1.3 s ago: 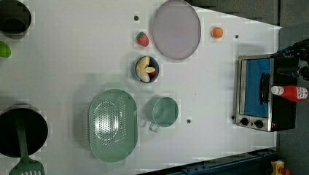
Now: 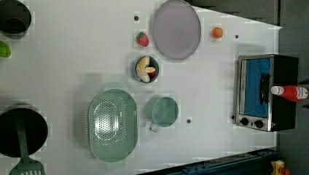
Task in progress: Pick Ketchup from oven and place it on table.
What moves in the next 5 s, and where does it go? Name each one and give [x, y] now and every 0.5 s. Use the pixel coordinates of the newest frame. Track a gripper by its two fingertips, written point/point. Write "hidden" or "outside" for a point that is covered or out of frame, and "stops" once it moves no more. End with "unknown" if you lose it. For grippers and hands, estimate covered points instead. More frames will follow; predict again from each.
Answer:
red ketchup bottle: [292, 93] [292, 93] [292, 92] [293, 90] [294, 77] [296, 64] [267, 65] [225, 76] [211, 96] [198, 92] [197, 88]
black robot gripper: outside outside outside [296, 79]/[295, 99] [298, 66]/[299, 86] [299, 54]/[303, 73] [268, 55]/[275, 74] [223, 67]/[233, 83] [212, 87]/[219, 102] [200, 82]/[208, 99] [210, 71]/[219, 88]

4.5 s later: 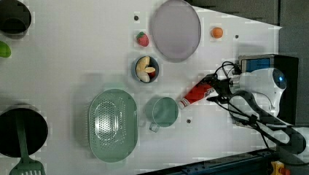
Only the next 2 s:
red ketchup bottle: [198, 92] [197, 88] [195, 86] [194, 85] [193, 83]
black robot gripper: [200, 82]/[207, 99] [210, 71]/[219, 88] outside outside outside

